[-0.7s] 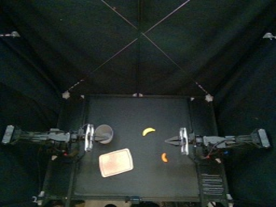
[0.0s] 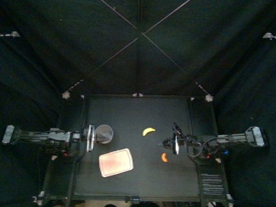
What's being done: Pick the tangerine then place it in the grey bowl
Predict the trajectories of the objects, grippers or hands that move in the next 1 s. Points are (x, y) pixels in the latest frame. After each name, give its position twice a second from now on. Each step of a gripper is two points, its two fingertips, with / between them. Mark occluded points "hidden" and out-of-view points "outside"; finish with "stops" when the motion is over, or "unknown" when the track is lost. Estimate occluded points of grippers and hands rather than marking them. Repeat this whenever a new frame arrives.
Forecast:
right gripper: (158, 144)/(158, 145) (161, 151)/(165, 156) (161, 155)/(167, 162)

